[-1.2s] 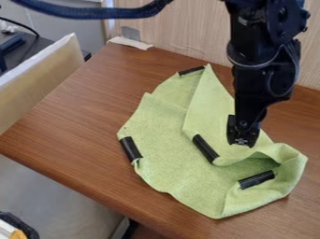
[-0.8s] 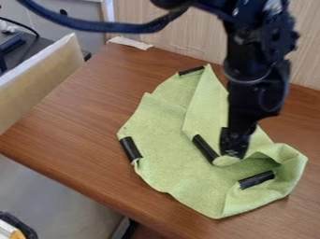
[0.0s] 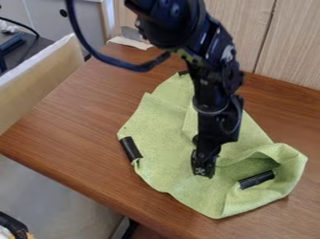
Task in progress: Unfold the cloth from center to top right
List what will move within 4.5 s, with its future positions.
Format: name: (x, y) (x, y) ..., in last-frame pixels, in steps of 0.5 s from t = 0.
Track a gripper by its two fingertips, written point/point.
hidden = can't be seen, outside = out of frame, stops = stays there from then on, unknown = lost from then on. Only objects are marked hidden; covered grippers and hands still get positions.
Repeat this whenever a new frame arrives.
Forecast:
green cloth: (205, 147) (205, 147) (205, 149) (210, 146) (216, 143) (219, 143) stops
black robot gripper: (201, 175)/(211, 147) (201, 171)/(209, 161) (202, 171)/(207, 162) (233, 141)/(238, 133) (279, 116)/(283, 109) (306, 124)/(309, 117) (308, 136)/(311, 129) (304, 142)/(311, 127) (302, 136)/(311, 115) (303, 115)/(311, 95)

